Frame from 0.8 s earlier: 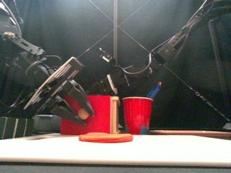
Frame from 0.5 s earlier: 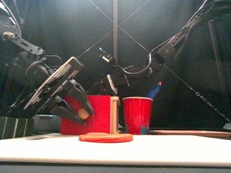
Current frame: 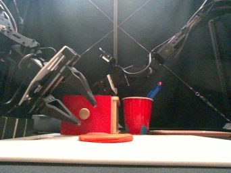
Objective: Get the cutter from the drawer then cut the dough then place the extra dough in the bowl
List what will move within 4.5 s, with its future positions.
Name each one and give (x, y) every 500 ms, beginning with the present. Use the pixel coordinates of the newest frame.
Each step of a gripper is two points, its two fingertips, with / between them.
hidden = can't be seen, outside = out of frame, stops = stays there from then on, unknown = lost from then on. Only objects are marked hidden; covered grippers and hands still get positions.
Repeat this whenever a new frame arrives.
robot's left gripper: (85, 121)/(104, 97) (69, 79)/(79, 51) (80, 47)/(74, 21) (79, 39)/(74, 23) (77, 37)/(70, 23) (75, 37)/(68, 22) (75, 37)/(68, 23) (75, 39)/(68, 25) (75, 41)/(68, 27) (74, 44)/(68, 30)
robot's right gripper: (81, 96)/(81, 96) (80, 94)/(80, 94) (80, 68)/(80, 68) (101, 62)/(101, 63) (90, 77)/(93, 82) (89, 91)/(92, 94) (88, 95)/(91, 97) (87, 99)/(91, 100) (89, 100)/(89, 100) (94, 65)/(94, 66)

